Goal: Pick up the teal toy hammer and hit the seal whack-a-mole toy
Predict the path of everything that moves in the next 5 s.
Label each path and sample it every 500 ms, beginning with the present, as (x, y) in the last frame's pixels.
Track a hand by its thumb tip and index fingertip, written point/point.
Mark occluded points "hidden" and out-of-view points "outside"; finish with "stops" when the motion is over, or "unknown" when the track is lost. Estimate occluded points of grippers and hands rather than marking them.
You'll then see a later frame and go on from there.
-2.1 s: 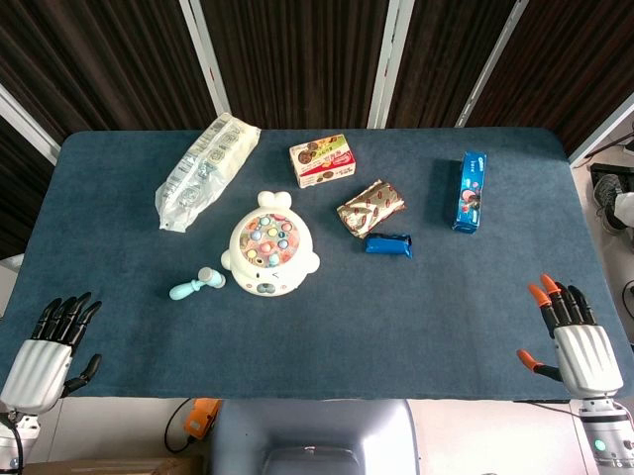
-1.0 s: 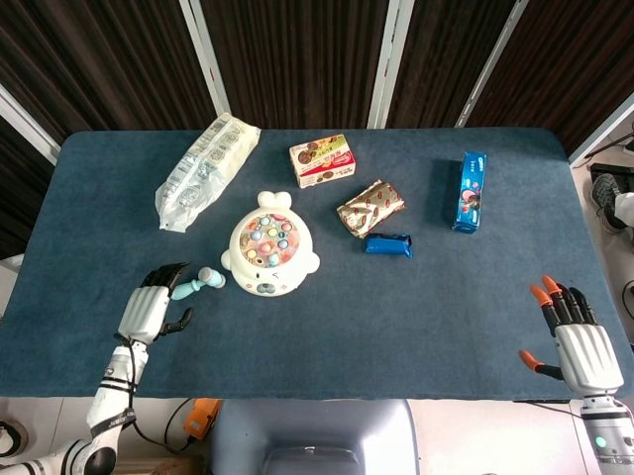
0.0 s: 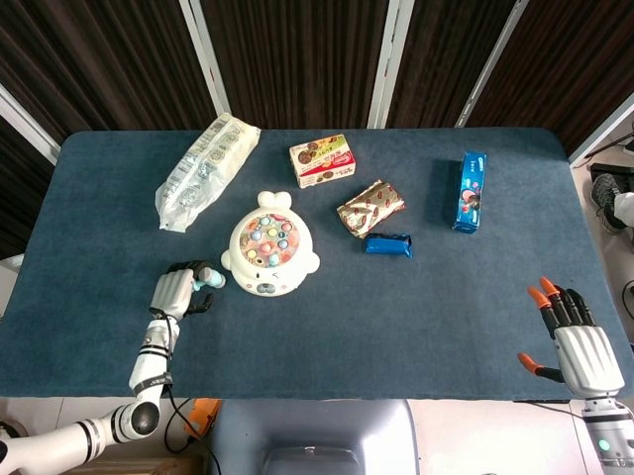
teal toy hammer: (199, 283) (199, 283) (199, 283) (199, 283) (198, 280) (194, 273) (192, 266) (211, 262) (261, 247) (254, 240) (254, 241)
left robot hand: (211, 295)/(210, 265) (208, 291)/(207, 264) (206, 288)/(205, 265) (205, 288)/(204, 266) (203, 285)/(201, 264) (200, 278)/(195, 257) (198, 269)/(192, 248) (218, 266)/(212, 243) (266, 251)/(265, 229) (258, 245)/(255, 224) (258, 246)/(255, 225)

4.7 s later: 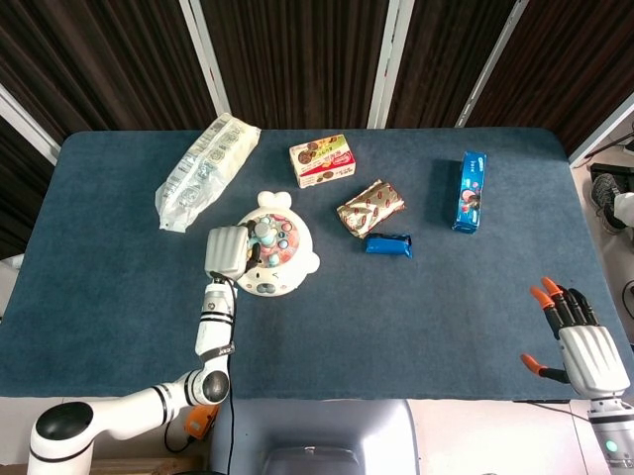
teal toy hammer: (254, 239) (254, 242) (254, 237) (245, 232) (244, 231) (230, 241) (212, 259) (204, 274) (204, 282) (203, 288) (202, 290)
left robot hand: (258, 244)/(255, 223) (258, 247)/(256, 227) (258, 242)/(255, 221) (249, 237)/(246, 216) (247, 236)/(245, 216) (235, 246)/(232, 225) (216, 264)/(214, 243) (208, 278)/(207, 258) (208, 286)/(208, 259) (209, 292)/(210, 255) (209, 293)/(210, 253)
right robot hand: (522, 355)/(532, 288) (524, 354)/(534, 287) (525, 353)/(536, 286) (525, 353)/(536, 286) (526, 353)/(537, 285) (519, 356)/(527, 289) (513, 361)/(518, 293) stops

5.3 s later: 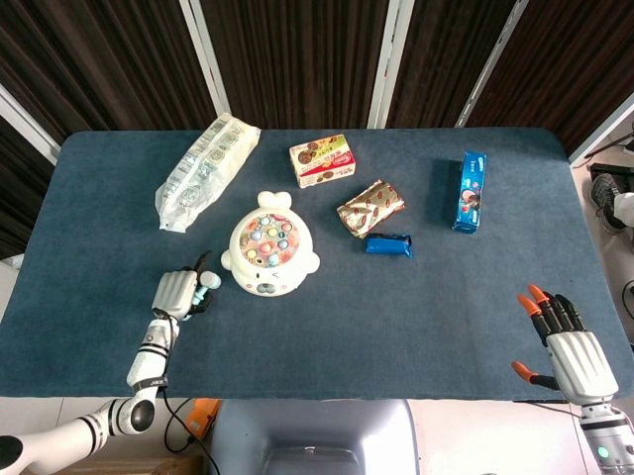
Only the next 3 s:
left robot hand: (210, 294)/(210, 251) (214, 297)/(213, 251) (216, 297)/(214, 251) (215, 293)/(214, 249) (212, 291)/(209, 244) (172, 313)/(166, 262) (117, 347)/(110, 297)

